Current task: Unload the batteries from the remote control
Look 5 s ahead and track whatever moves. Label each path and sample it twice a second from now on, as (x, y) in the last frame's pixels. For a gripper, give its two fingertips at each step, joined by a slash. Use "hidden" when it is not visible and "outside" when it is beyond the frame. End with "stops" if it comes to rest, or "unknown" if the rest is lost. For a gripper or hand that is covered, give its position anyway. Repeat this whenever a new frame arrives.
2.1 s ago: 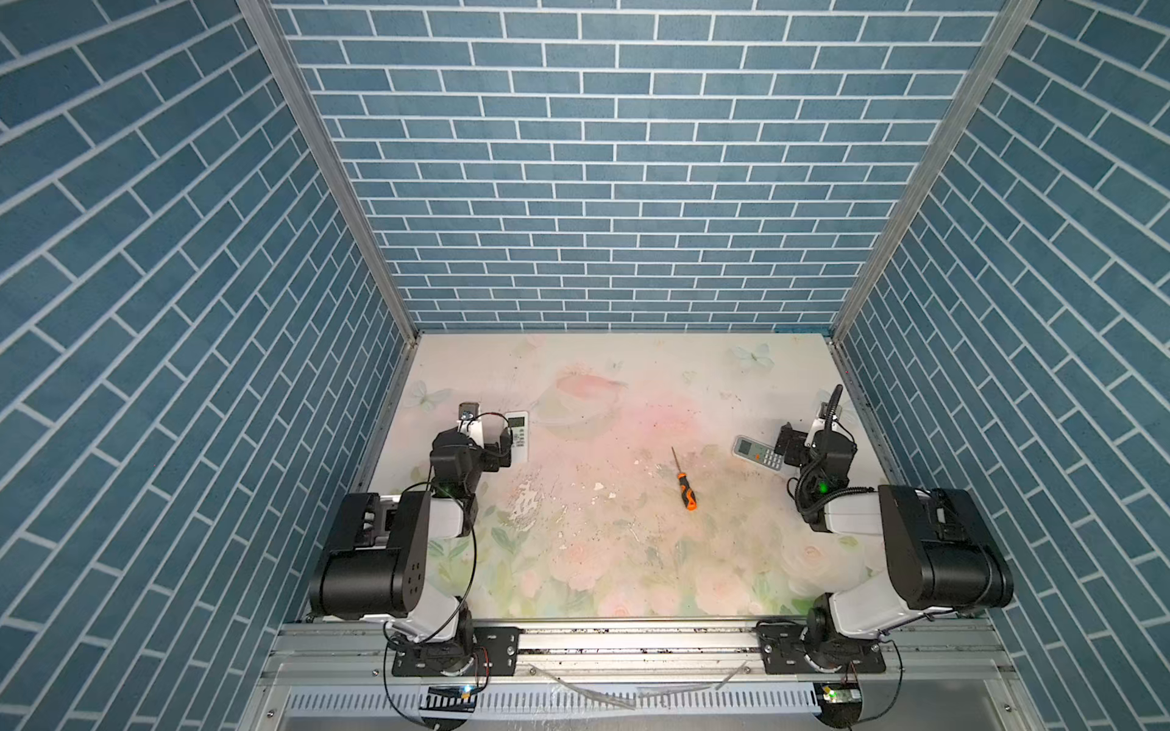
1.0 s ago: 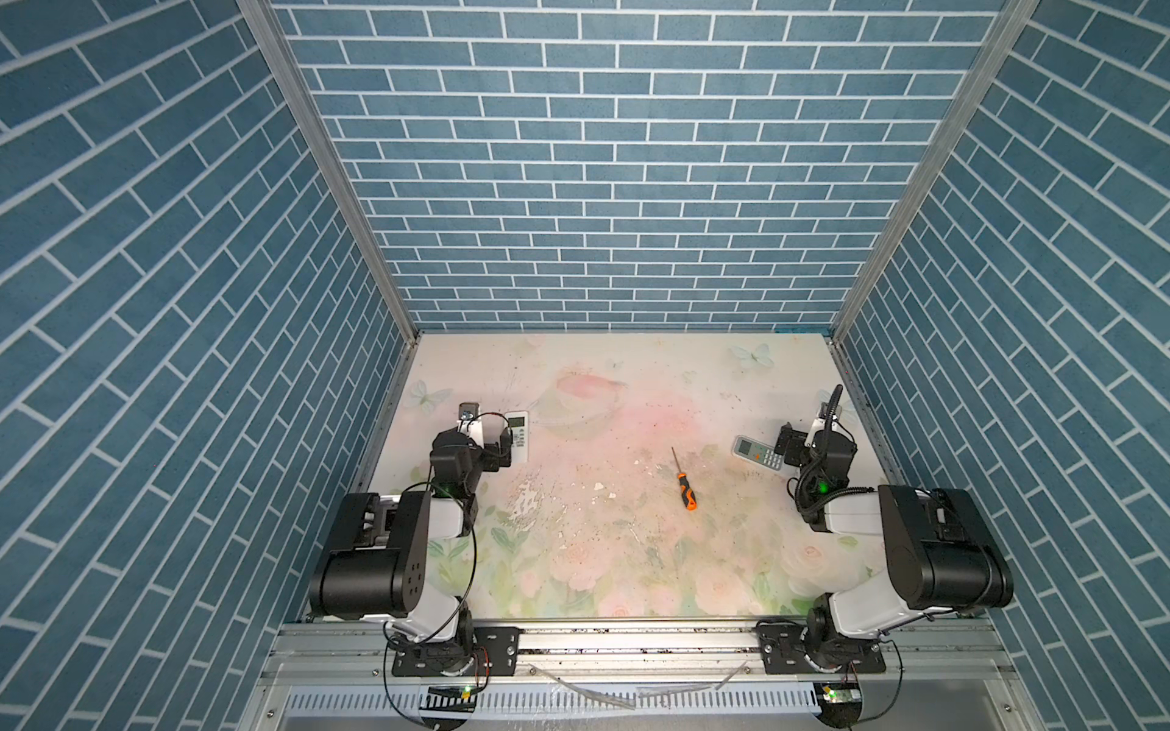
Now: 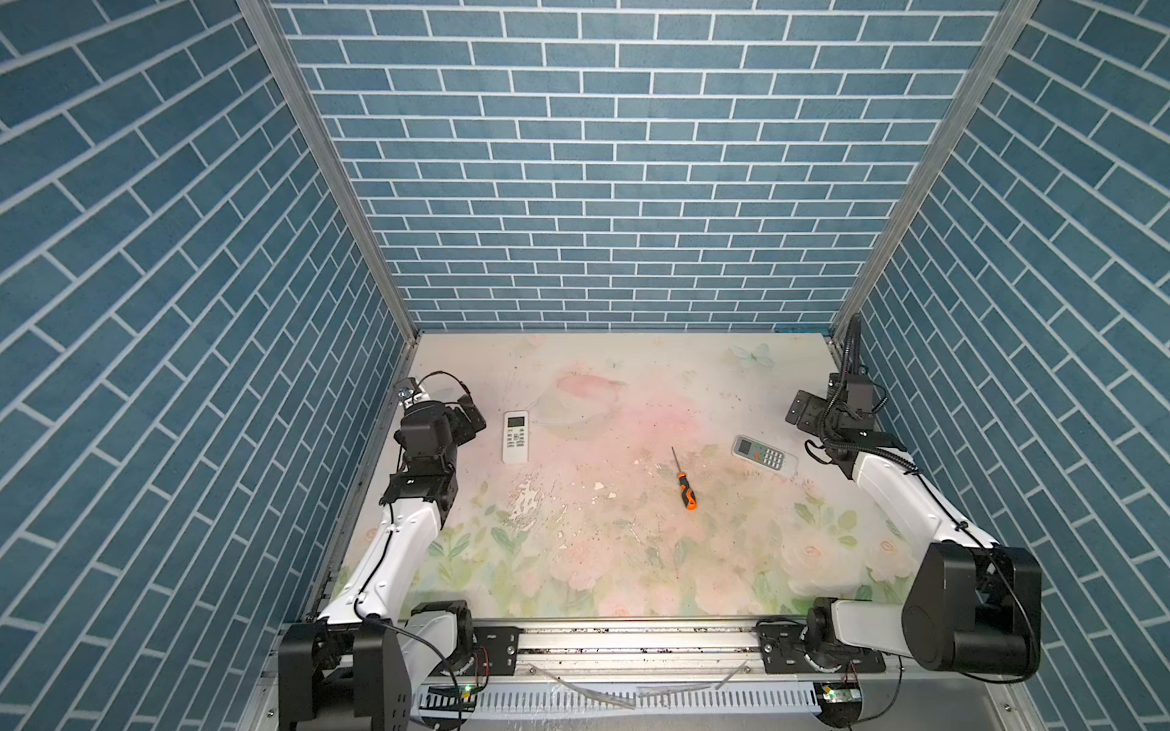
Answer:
white remote control with grey keypad: (764, 455) (764, 455) (764, 455) (764, 455) (764, 455) (764, 455) (764, 455) (764, 455) (763, 454) (760, 451) (711, 444)
robot's left gripper: (423, 420)/(466, 398) (493, 417)/(538, 408) (513, 430)/(558, 425) (515, 426)/(560, 421) (516, 425)/(561, 420) (513, 425)/(559, 419) (520, 425)/(565, 420) (523, 426)/(568, 421) (523, 429)/(568, 423) (533, 429)/(577, 424) (569, 422)/(604, 415)
robot's right gripper: (798, 404)/(844, 422) (766, 448)/(816, 453) (761, 471)/(809, 466) (758, 471)/(802, 463) (754, 462)/(797, 454) (762, 453)/(806, 450) (757, 454)/(797, 455) (756, 455)/(795, 459) (753, 459)/(780, 463) (745, 463)/(769, 465) (702, 460)/(727, 456)

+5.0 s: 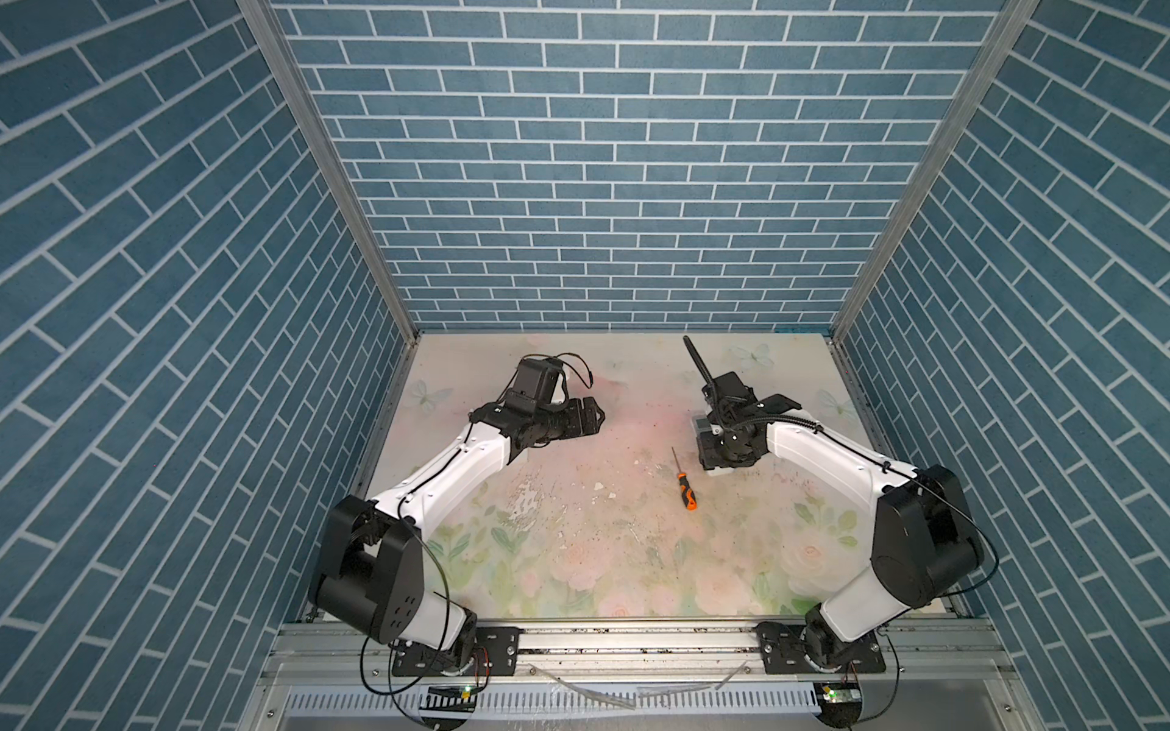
white remote control with grey keypad: (711, 444) (664, 430) (641, 429) (636, 429) (633, 428) (624, 419) (621, 403) (618, 393) stops
robot's left gripper: (569, 422)/(604, 415) (608, 413)/(627, 405) (628, 410)/(639, 404) (630, 406)/(634, 403) (629, 403)/(632, 401) (611, 388)/(613, 386) (612, 378)/(613, 375) (614, 371)/(614, 368) (613, 366)/(613, 364) stops
robot's right gripper: (702, 460)/(727, 456) (652, 446)/(676, 442) (627, 448)/(650, 443) (623, 447)/(646, 442) (622, 445)/(645, 440) (616, 435)/(646, 430) (628, 412)/(646, 412) (617, 410)/(629, 410) (616, 404)/(622, 405) stops

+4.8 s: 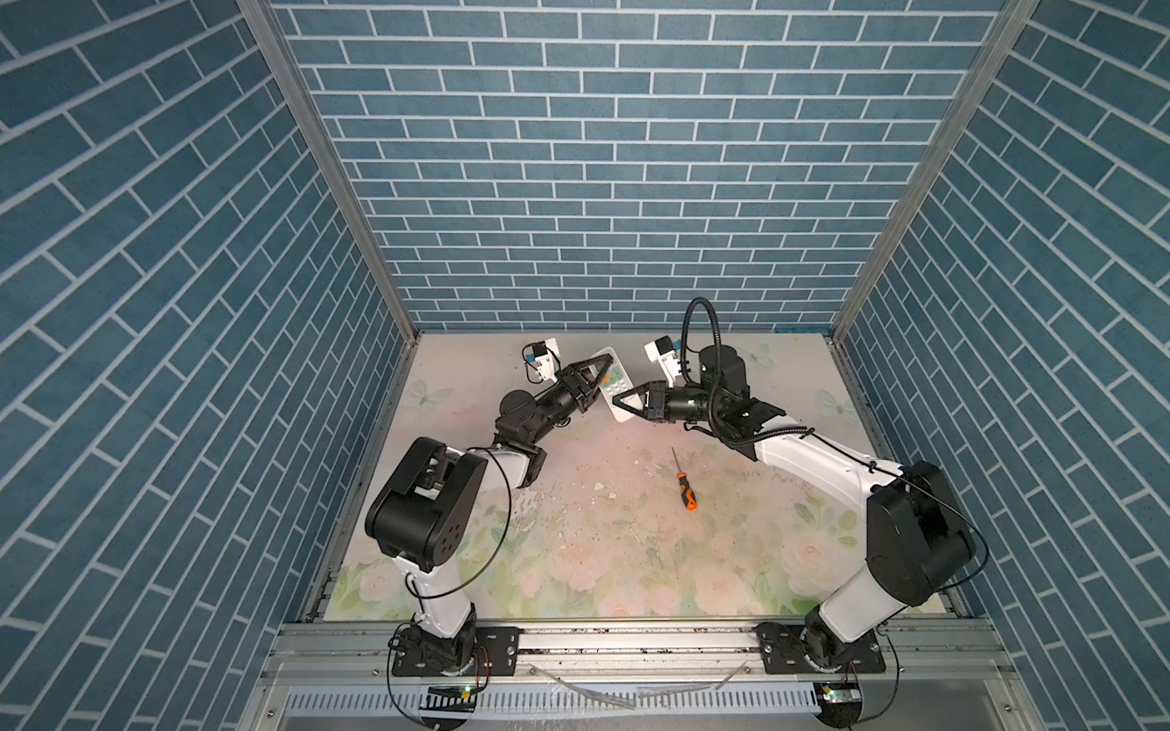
white remote control with grey keypad: (612, 386) (630, 398) (647, 411) (616, 431) (601, 431) (592, 428) (585, 426) (584, 426) (585, 423) (589, 407) (588, 389)
robot's left gripper: (611, 362)/(611, 357) (593, 372)/(595, 361) (571, 392)/(585, 375) (576, 419)/(591, 397) (584, 425)/(595, 405) (591, 427)/(599, 408) (593, 422)/(598, 409) (593, 423)/(596, 416) (597, 409)/(599, 402) (588, 393)/(587, 387) (577, 377)/(576, 372)
robot's right gripper: (613, 401)/(615, 402) (618, 415)/(621, 415) (649, 430)/(654, 428) (634, 453)/(638, 448) (627, 448)/(630, 442) (615, 442)/(618, 436) (612, 439)/(616, 433) (613, 439)/(616, 432) (603, 438)/(618, 413) (603, 442)/(625, 421) (640, 390)/(659, 390)

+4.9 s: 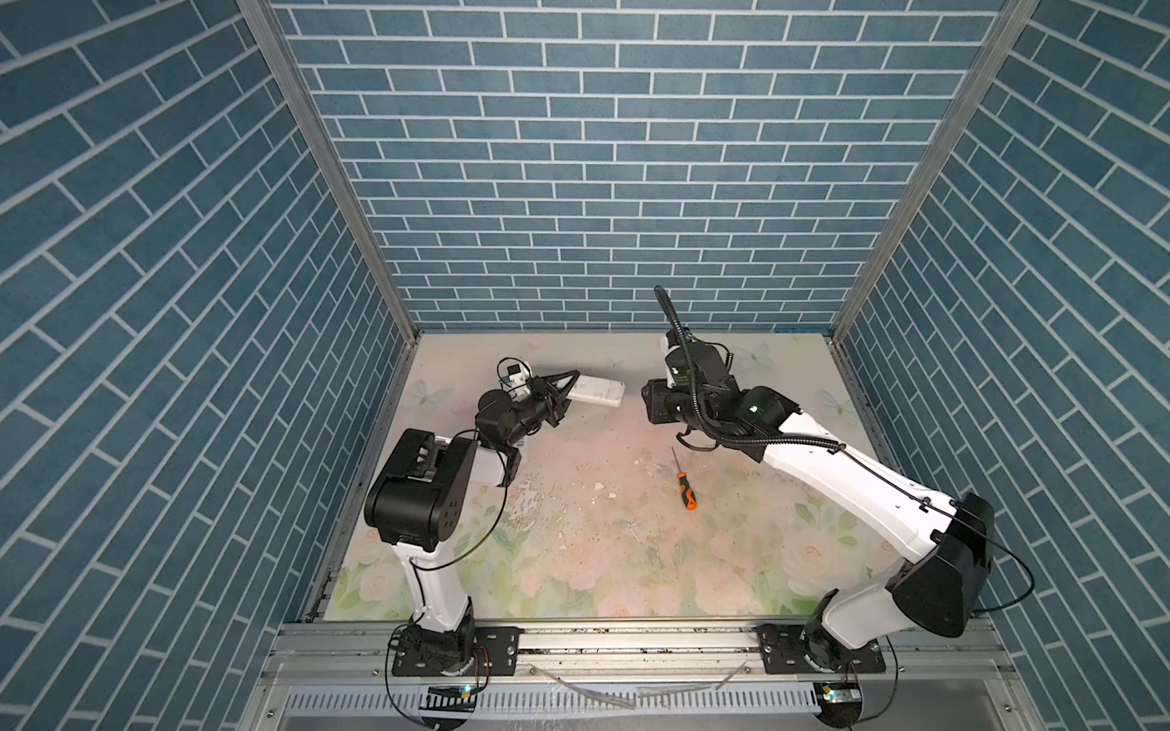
white remote control with grey keypad: (589, 389) (585, 385) (582, 384) (581, 384) (580, 384) (580, 384) (580, 384) (581, 385) (582, 387) (583, 389) (583, 415)
robot's left gripper: (578, 377)/(577, 372) (572, 368)/(571, 364) (571, 372)/(570, 368) (571, 371)/(570, 367) (569, 370)/(568, 366) (569, 370)/(568, 366) (570, 370)/(569, 367) (570, 371)/(569, 367) (570, 371)/(569, 368) (572, 375)/(572, 371) (571, 404)/(571, 400)
robot's right gripper: (641, 392)/(661, 391) (615, 392)/(636, 394) (608, 382)/(627, 387) (602, 382)/(619, 387) (603, 382)/(613, 387) (603, 382)/(615, 388) (605, 384)/(618, 389) (612, 382)/(615, 384) (607, 381)/(610, 382) (603, 377)/(605, 378) (679, 373)/(682, 374)

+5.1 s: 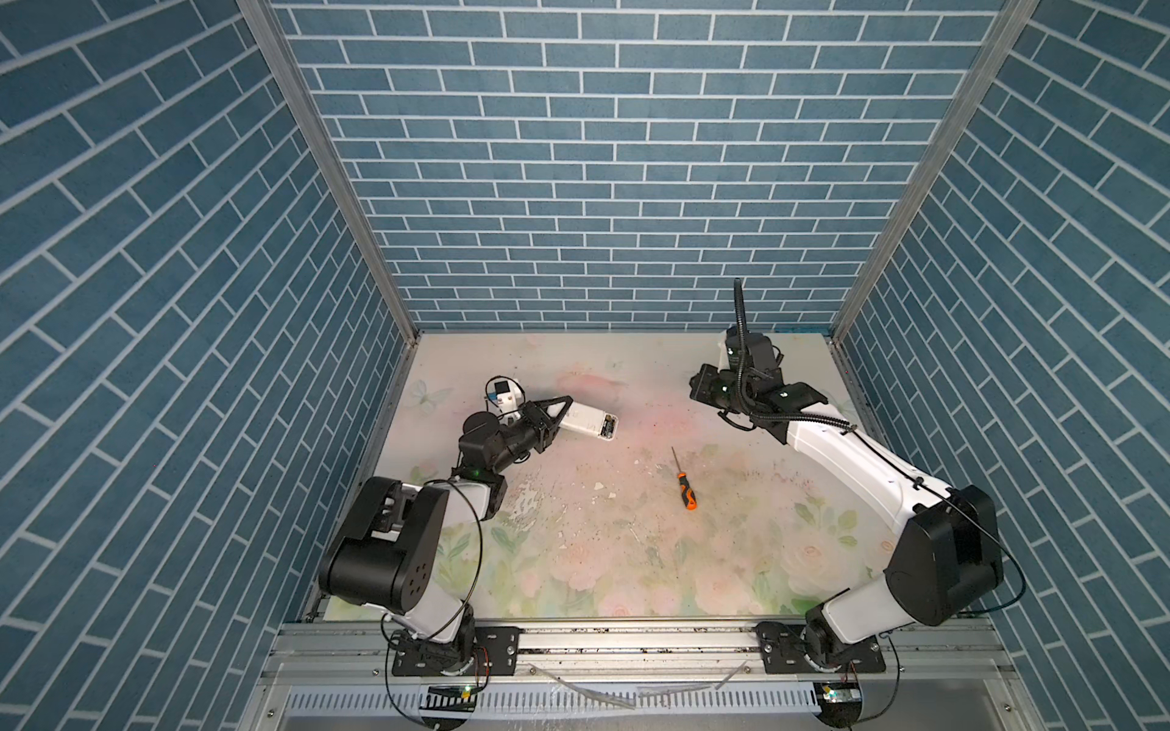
robot's right gripper: (690, 382)/(693, 383) (726, 429)/(729, 429) (736, 439)/(739, 439) (736, 436)/(741, 436) (719, 433)/(739, 435) (689, 413)/(711, 411) (617, 442)/(639, 427) (589, 443)/(610, 425) (585, 451)/(604, 432) stops

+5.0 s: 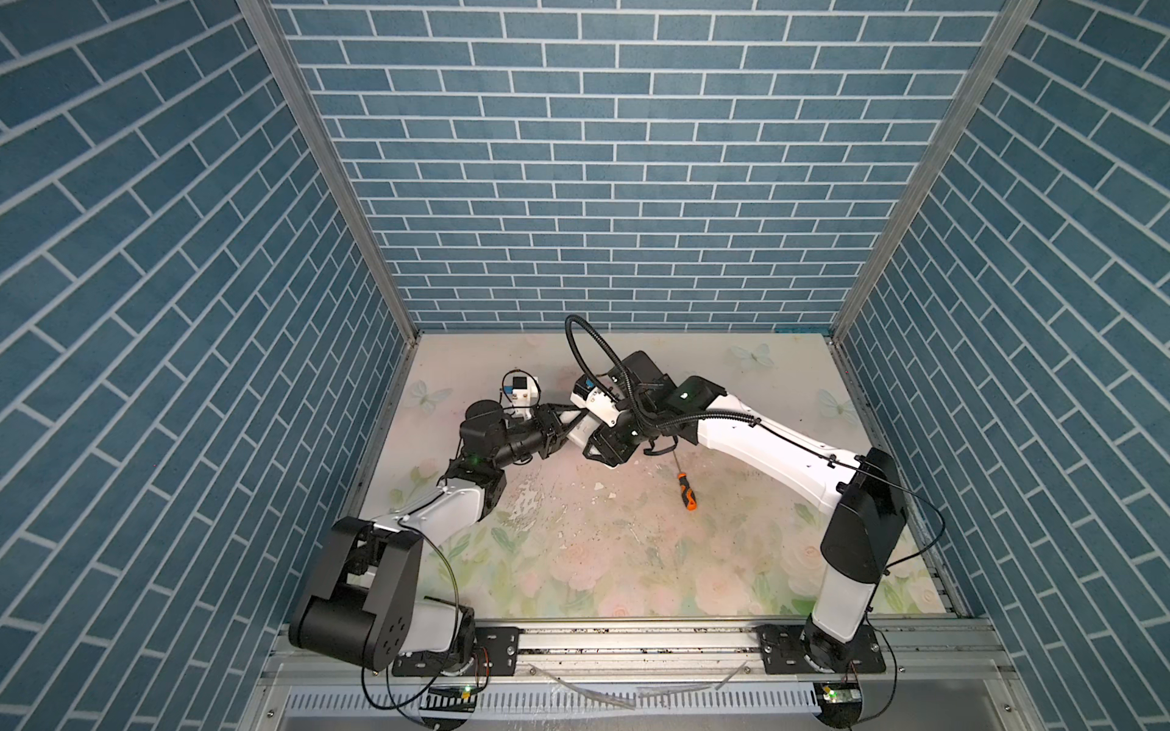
white remote control with grey keypad: (590, 435) (595, 458) (599, 481) (600, 492) (600, 492) (600, 493) (601, 494) (610, 489) (620, 483) stops
robot's left gripper: (586, 415)/(587, 409) (572, 416)/(576, 406) (538, 433)/(545, 423) (535, 444)/(543, 435) stops
robot's right gripper: (585, 455)/(600, 437) (590, 469)/(605, 450) (610, 505)/(625, 487) (602, 514)/(617, 495) (601, 513)/(615, 495) (602, 514)/(616, 495) (602, 515)/(618, 493) (620, 511)/(639, 490) (629, 501)/(650, 480) (643, 498)/(664, 478) (643, 478)/(663, 460)

